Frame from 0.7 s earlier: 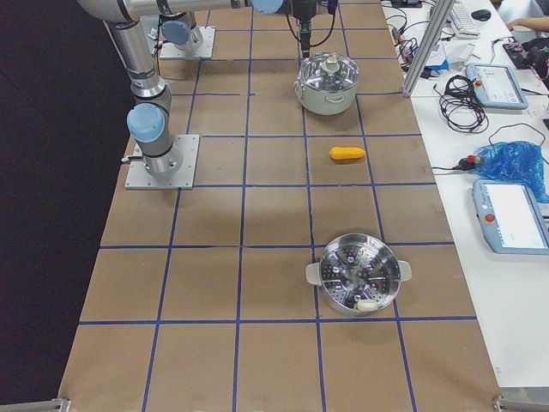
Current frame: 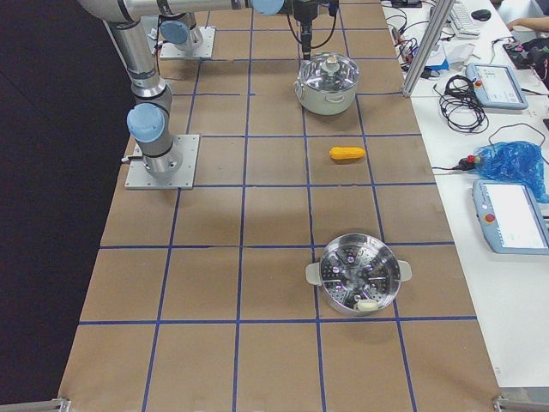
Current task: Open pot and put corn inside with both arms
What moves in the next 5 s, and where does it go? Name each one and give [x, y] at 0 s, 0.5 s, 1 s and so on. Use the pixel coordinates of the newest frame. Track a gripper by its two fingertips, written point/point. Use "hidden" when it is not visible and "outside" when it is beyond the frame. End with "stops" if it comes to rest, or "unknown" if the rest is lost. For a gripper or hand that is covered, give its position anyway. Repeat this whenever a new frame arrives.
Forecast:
yellow corn cob: [347, 154] [347, 154] [347, 154] [347, 154] [344, 128] [340, 97] [336, 67] [332, 79] [330, 84] stops
glass pot lid: [329, 70] [329, 70] [329, 70] [329, 70] hidden hidden hidden [314, 26] [318, 32] [323, 41] [323, 41]
right gripper: [306, 60]/[306, 55] [331, 103]/[331, 97] [349, 139]/[349, 132] [348, 156]/[348, 148] [344, 132]/[344, 125] [340, 102]/[340, 95] [336, 71]/[336, 65] [333, 83]/[333, 77] [331, 84]/[331, 77] [329, 75]/[329, 69] [311, 68]/[311, 62]
left gripper: outside outside [330, 41]/[324, 36] [338, 64]/[330, 56] outside outside outside outside outside outside outside

